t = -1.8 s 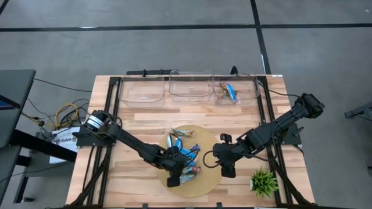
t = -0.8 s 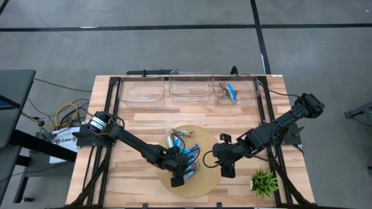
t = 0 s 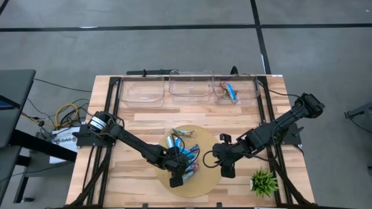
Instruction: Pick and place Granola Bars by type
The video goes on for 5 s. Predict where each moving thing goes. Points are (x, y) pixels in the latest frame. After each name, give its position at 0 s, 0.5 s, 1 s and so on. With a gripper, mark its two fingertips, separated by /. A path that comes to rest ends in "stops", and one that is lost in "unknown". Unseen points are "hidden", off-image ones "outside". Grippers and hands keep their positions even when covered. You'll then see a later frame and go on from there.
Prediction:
blue and red granola bar: (188, 168) (188, 167) (188, 146) (188, 134) (196, 129) (201, 127) (203, 127) (204, 130) (208, 122) (221, 104) (231, 93)
blue and orange granola bar: (186, 152) (186, 152) (188, 145) stops
robot's left gripper: (183, 170)/(183, 171) (183, 169)/(183, 169) (183, 151)/(183, 151) (178, 137)/(178, 137) (190, 134)/(190, 134) (197, 131)/(197, 131) (200, 130)/(200, 130) (200, 129)/(200, 130) (197, 129)/(199, 134) (196, 140)/(197, 145) (196, 138)/(197, 143)
robot's right gripper: (215, 163)/(215, 157) (209, 161)/(210, 156) (203, 148)/(206, 143) (208, 139)/(211, 135) (213, 127)/(214, 126) (209, 123)/(209, 120) (206, 121)/(205, 118) (205, 121)/(205, 120) (205, 123)/(205, 122) (223, 86)/(224, 86) (229, 79)/(232, 79)

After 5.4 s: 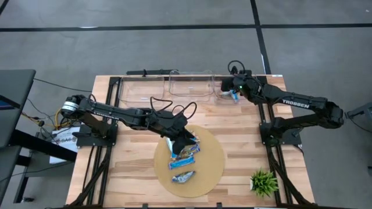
blue granola bar: (181, 163) (181, 163) (181, 163) (181, 163) (183, 163) (183, 161) (185, 149) (185, 102) (184, 88) (182, 74) (183, 81)
robot's left gripper: (195, 137)/(196, 143) (188, 145)/(189, 151) (174, 158)/(174, 164) (175, 162)/(176, 168) (176, 161)/(176, 167) (176, 164)/(176, 164) (182, 155)/(182, 156) (182, 109)/(183, 109) (177, 84)/(177, 84) (181, 80)/(181, 81) (182, 80)/(184, 82)
robot's right gripper: (230, 78)/(233, 78) (215, 100)/(218, 98) (213, 133)/(214, 129) (214, 138)/(215, 134) (214, 138)/(216, 135) (214, 138)/(215, 135) (212, 138)/(213, 135) (210, 118)/(213, 114) (212, 98)/(215, 95) stops

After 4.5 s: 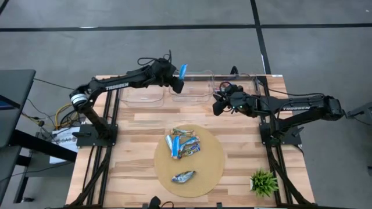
blue granola bar: (182, 74) (183, 81) (184, 87) (185, 92) stops
purple granola bar: (189, 151) (189, 151) (189, 151) (189, 151) (189, 151) (189, 151) (189, 151) (189, 150) (189, 150) hidden (191, 130)
robot's left gripper: (181, 80)/(181, 81) (182, 80)/(184, 82) (189, 87)/(191, 89) (189, 122)/(189, 125) (185, 143)/(185, 147) (186, 150)/(187, 154) (187, 153)/(187, 157) (184, 153)/(185, 159) (186, 151)/(186, 155) (191, 149)/(192, 151) (190, 115)/(190, 116)
robot's right gripper: (213, 95)/(217, 92) (213, 96)/(216, 93) (211, 100)/(214, 97) (209, 115)/(212, 111) (212, 130)/(213, 125) (215, 134)/(216, 130) (216, 134)/(217, 130) (216, 135)/(217, 130) (216, 135)/(217, 130) (213, 136)/(214, 132) (210, 119)/(211, 115)

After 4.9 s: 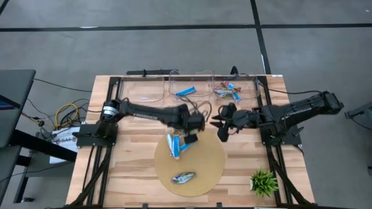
purple granola bar: (191, 133) (190, 118) (190, 103) (190, 97) stops
robot's left gripper: (190, 123)/(191, 124) (187, 88)/(188, 89) (185, 82)/(186, 85) (188, 90)/(189, 94) (179, 114)/(179, 116) (175, 147)/(175, 149) (172, 174)/(172, 176) (175, 178)/(175, 180) (176, 173)/(176, 180) (176, 176)/(176, 183) (175, 175)/(175, 180)
robot's right gripper: (210, 123)/(212, 119) (210, 101)/(212, 98) (211, 95)/(214, 91) (210, 102)/(212, 98) (210, 121)/(211, 116) (213, 145)/(213, 140) (211, 158)/(210, 153) (211, 157)/(210, 152) (210, 156)/(210, 150) stops

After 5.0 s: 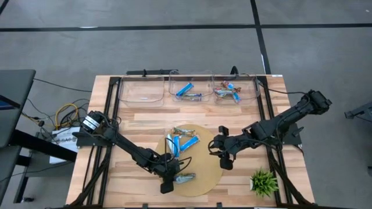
silver and blue granola bar: (184, 178) (187, 165) (189, 144) (186, 99) (185, 86) (186, 93) (187, 96) stops
robot's left gripper: (175, 175)/(175, 180) (177, 177)/(177, 178) (181, 147)/(181, 148) (182, 98)/(182, 99) (182, 85)/(183, 86) (181, 85)/(184, 88) (176, 108)/(178, 112) (167, 132)/(170, 135) (166, 141)/(170, 141) (168, 145)/(174, 146) (171, 143)/(177, 143)
robot's right gripper: (210, 154)/(210, 149) (210, 154)/(210, 149) (205, 133)/(206, 128) (205, 102)/(207, 98) (209, 87)/(212, 84) (208, 89)/(211, 85) (206, 100)/(208, 96) (207, 115)/(208, 111) (207, 120)/(209, 116) stops

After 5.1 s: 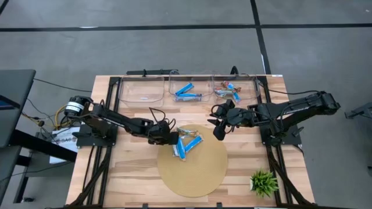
silver and green granola bar: (175, 146) (176, 146) (177, 147) (176, 146) (172, 139) (160, 114) (148, 95) (145, 89) (150, 92) stops
robot's left gripper: (171, 142)/(177, 143) (173, 144)/(180, 144) (176, 145)/(179, 146) (176, 145)/(178, 145) (175, 140)/(176, 141) (165, 118)/(166, 118) (146, 90)/(147, 90) (142, 86)/(146, 86) (163, 104)/(165, 105) (171, 137)/(175, 137) (177, 147)/(183, 147)
robot's right gripper: (208, 120)/(210, 116) (208, 118)/(210, 114) (208, 119)/(210, 115) (207, 134)/(207, 129) (207, 136)/(207, 131) (203, 124)/(203, 119) (201, 100)/(203, 96) (202, 96)/(204, 92) (203, 103)/(205, 99) (208, 128)/(209, 123) (210, 135)/(210, 130)

